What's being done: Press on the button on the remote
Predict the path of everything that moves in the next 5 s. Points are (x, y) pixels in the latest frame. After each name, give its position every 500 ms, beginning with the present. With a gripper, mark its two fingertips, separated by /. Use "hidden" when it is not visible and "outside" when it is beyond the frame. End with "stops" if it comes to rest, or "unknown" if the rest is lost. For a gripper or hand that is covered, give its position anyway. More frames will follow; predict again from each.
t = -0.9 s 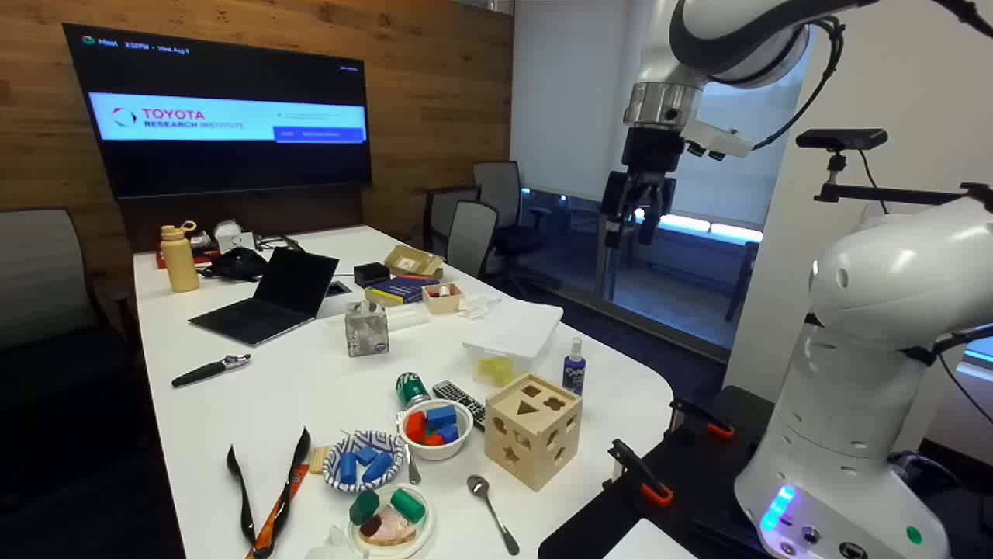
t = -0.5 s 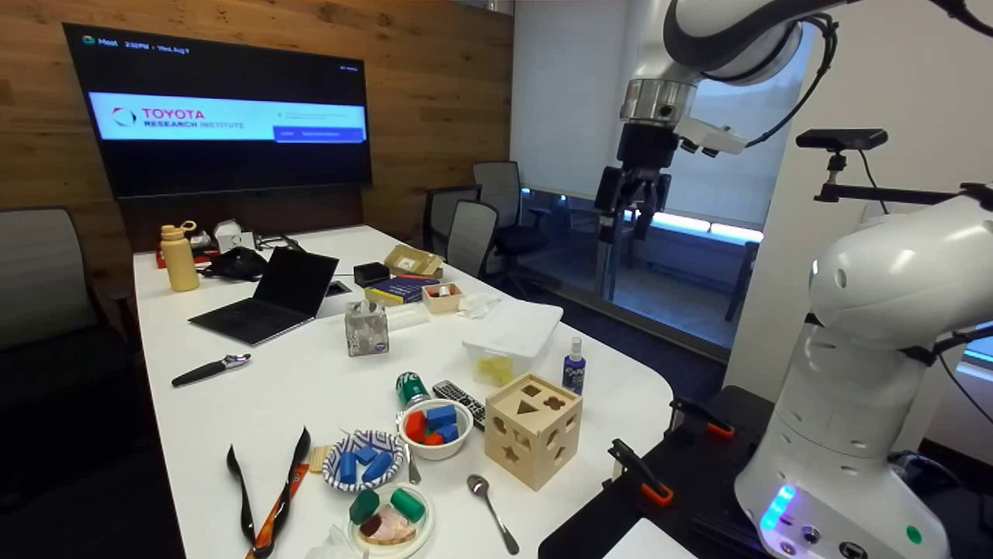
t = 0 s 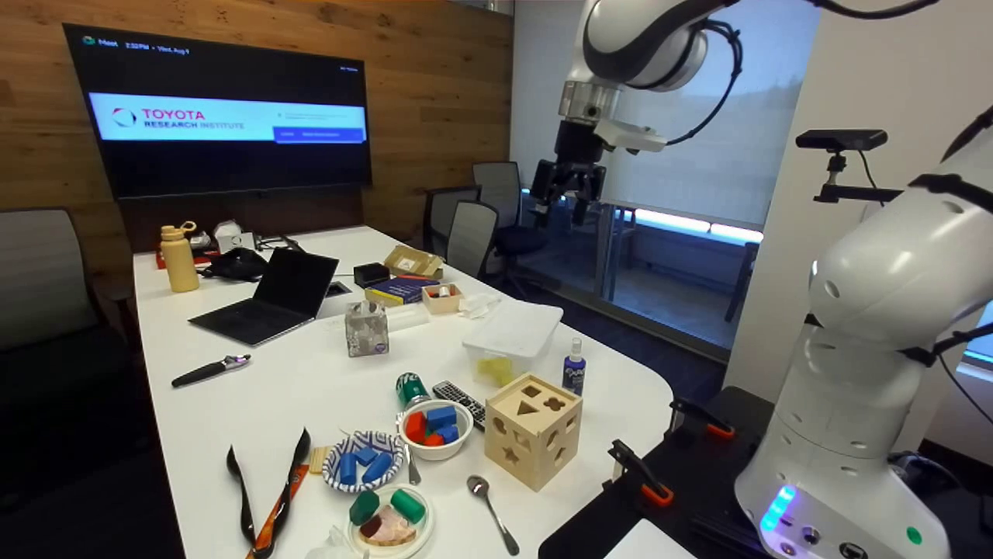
gripper: (572, 224)/(540, 227) (516, 249)/(483, 257) (498, 301)/(467, 312) (484, 335)/(459, 343) (479, 364)/(473, 366) (473, 380)/(472, 380) (469, 388)/(469, 388) (465, 396)/(465, 396) stops

